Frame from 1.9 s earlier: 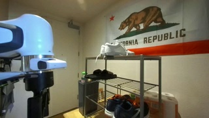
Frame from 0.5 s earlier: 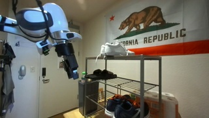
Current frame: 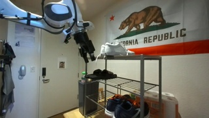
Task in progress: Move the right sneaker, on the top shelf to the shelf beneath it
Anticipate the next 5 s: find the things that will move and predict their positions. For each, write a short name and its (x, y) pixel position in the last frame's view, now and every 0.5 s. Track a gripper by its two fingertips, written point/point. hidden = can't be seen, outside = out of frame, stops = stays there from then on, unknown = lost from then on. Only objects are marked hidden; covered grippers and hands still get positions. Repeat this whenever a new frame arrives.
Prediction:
white sneaker: (118, 50) (118, 50) (118, 50) (117, 50) (117, 50) (117, 50) (117, 48) (111, 37) (97, 44) (84, 53) (78, 79)
gripper: (94, 61)/(88, 63) (106, 48)/(100, 51) (110, 36)/(106, 39) (115, 42)/(110, 44) (118, 49)/(114, 50) (120, 49)/(119, 50) (118, 45)/(118, 46) (111, 32)/(110, 32) (98, 26)/(98, 27) (84, 45)/(84, 46) (78, 77)/(78, 77)

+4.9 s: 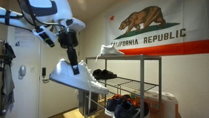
white sneaker: (77, 78) (86, 87) (91, 79) (100, 79) (108, 81) (114, 79) (118, 78) (122, 79) (125, 80) stops
gripper: (78, 74)/(78, 74) (85, 85)/(85, 85) (91, 78)/(90, 77) (98, 75)/(98, 75) (107, 81)/(107, 81) (113, 80)/(113, 79) (119, 76)/(118, 75) (124, 77)/(124, 77) (129, 77)/(126, 75) (128, 75)/(124, 71) (119, 76)/(115, 73)

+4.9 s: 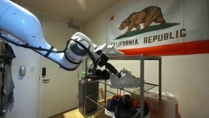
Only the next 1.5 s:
gripper: (120, 76)/(116, 73) (109, 70)/(106, 68) (96, 60)/(95, 62) (91, 60)/(90, 62)

